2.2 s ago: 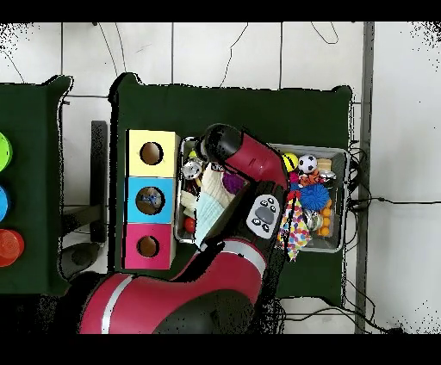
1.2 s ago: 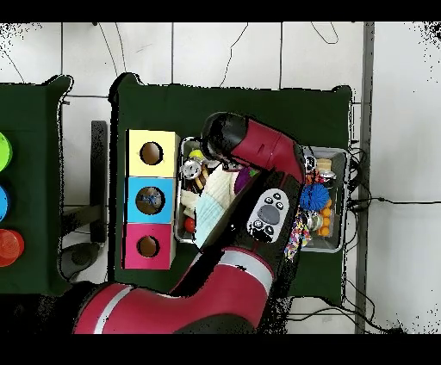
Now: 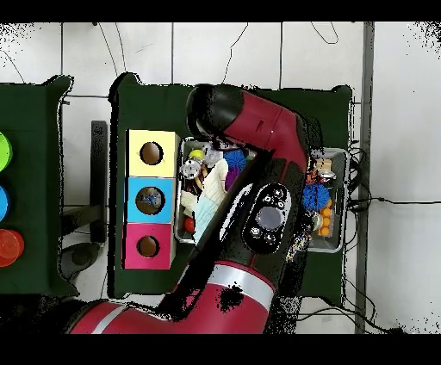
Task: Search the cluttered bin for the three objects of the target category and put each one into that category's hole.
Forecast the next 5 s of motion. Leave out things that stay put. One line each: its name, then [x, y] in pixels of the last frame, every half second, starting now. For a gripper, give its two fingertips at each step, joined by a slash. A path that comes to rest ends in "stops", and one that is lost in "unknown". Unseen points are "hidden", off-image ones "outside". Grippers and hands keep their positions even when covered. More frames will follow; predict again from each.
gripper: [233, 130]/[234, 145] [225, 132]/[226, 146] [224, 126]/[226, 140] [219, 126]/[221, 140] [205, 127]/[208, 140] [205, 128]/[208, 142] [228, 135]/[230, 149] [238, 145]/[240, 159] [236, 143]/[238, 157] [227, 148]/[229, 161] [222, 152]/[225, 165]

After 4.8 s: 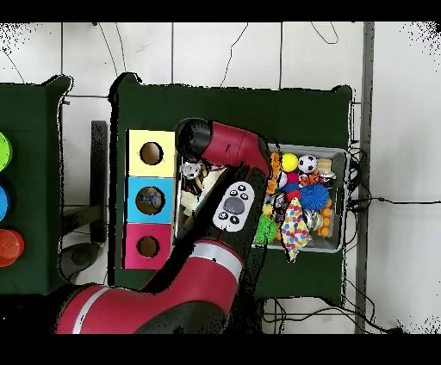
small clear plastic bottle: hidden hidden hidden hidden hidden hidden hidden [201, 156] [196, 149] [195, 148] [192, 150]
gripper: [223, 152]/[226, 165] [220, 151]/[223, 164] [216, 150]/[219, 163] [216, 150]/[219, 163] [214, 149]/[217, 162] [214, 150]/[217, 163] [212, 150]/[214, 163] [208, 148]/[209, 161] [202, 136]/[201, 150] [207, 127]/[206, 141] [205, 137]/[207, 151]

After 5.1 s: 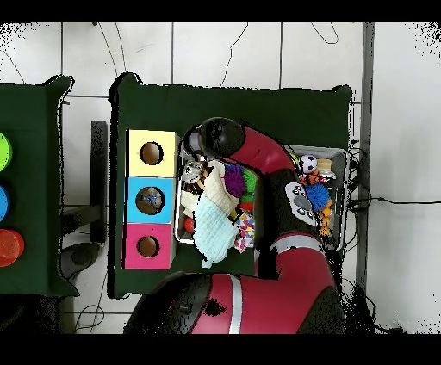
gripper: [202, 139]/[203, 152] [197, 140]/[199, 154] [192, 142]/[193, 155] [189, 147]/[190, 160] [188, 149]/[188, 149] [178, 143]/[178, 143] [174, 142]/[174, 142] [171, 143]/[171, 143] [170, 142]/[170, 142] [177, 146]/[177, 146] [182, 139]/[182, 139]

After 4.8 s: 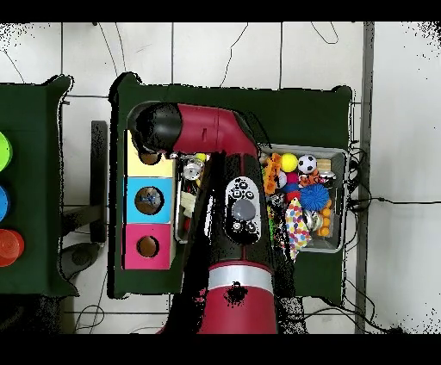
gripper: [179, 141]/[179, 141] [192, 136]/[192, 136] [214, 130]/[214, 130] [222, 126]/[224, 133] [219, 124]/[223, 139] [211, 122]/[214, 136] [206, 123]/[210, 138] [199, 130]/[202, 144] [193, 134]/[196, 148] [191, 134]/[195, 148] [189, 135]/[192, 148]

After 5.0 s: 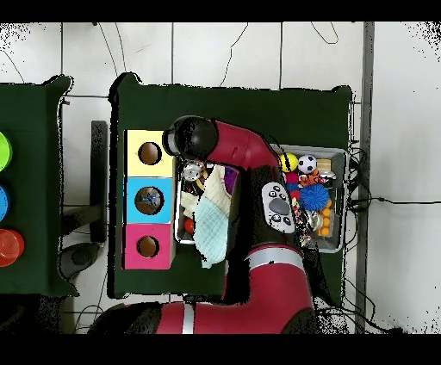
gripper: [189, 135]/[192, 148] [189, 136]/[192, 149] [191, 143]/[191, 144] [191, 143]/[191, 143] [191, 141]/[192, 147] [190, 137]/[194, 151] [191, 138]/[195, 152] [192, 142]/[196, 155] [194, 143]/[198, 156] [200, 151]/[200, 152] [200, 154]/[200, 154]

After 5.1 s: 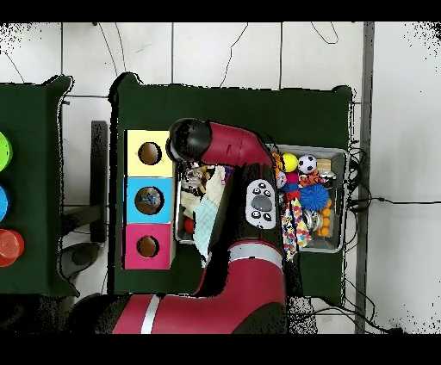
shiny silver ball: [192, 178] [192, 178] [192, 178] [192, 183] [192, 196] [189, 204] [189, 204] [189, 203] [187, 204] [187, 203] hidden
gripper: [200, 154]/[200, 154] [200, 152]/[201, 155] [198, 145]/[202, 158] [201, 147]/[205, 159] [197, 172]/[201, 184] [192, 181]/[196, 192] [192, 181]/[196, 192] [202, 186]/[202, 186] [205, 184]/[205, 184] [203, 186]/[203, 186] [191, 192]/[191, 192]

